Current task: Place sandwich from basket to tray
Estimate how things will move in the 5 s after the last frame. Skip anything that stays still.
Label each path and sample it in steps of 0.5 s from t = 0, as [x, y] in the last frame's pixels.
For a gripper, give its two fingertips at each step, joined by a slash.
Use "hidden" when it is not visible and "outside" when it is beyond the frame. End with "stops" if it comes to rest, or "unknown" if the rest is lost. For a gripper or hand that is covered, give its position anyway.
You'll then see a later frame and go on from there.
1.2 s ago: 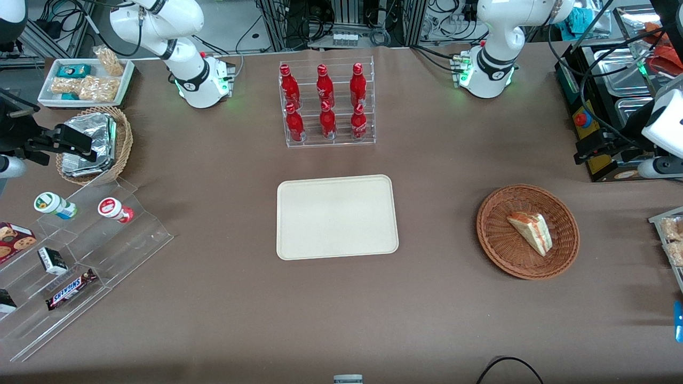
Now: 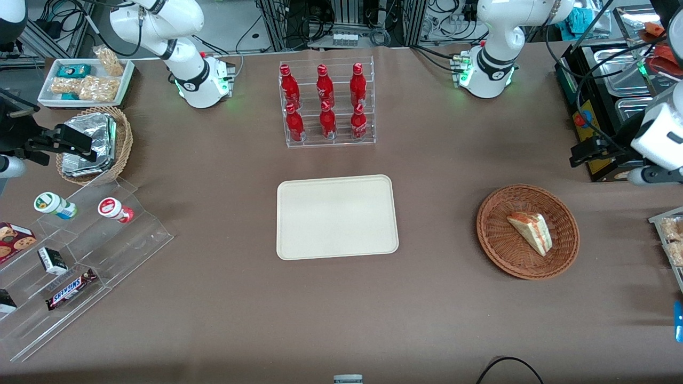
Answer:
triangular sandwich: [531, 231] [531, 231] [531, 231] [530, 231] [525, 231] [487, 233] [399, 227] [373, 224] [350, 220] [333, 218] [333, 218]
gripper: [573, 163]/[615, 160] [554, 196]/[590, 192] [530, 219]/[556, 208] [526, 230]/[541, 210] [521, 223]/[525, 218] [487, 216]/[492, 215] [397, 210]/[402, 209] [342, 207]/[346, 206] [331, 204]/[335, 203] [316, 206]/[337, 200] [345, 200]/[375, 191]

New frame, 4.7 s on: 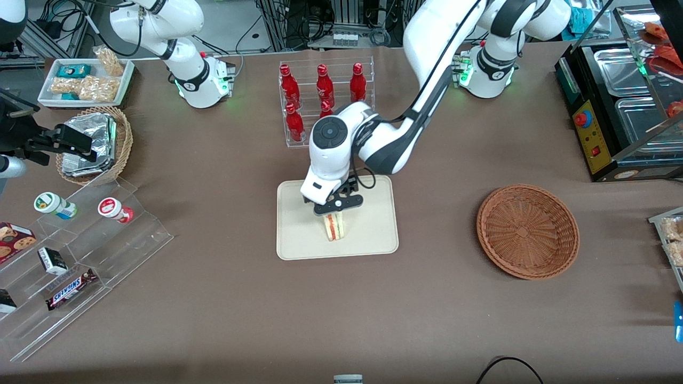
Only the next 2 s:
gripper: [317, 203]/[345, 196] [371, 205]/[401, 195] [428, 204]/[461, 199] [498, 177]/[537, 180] [531, 162]/[573, 164]

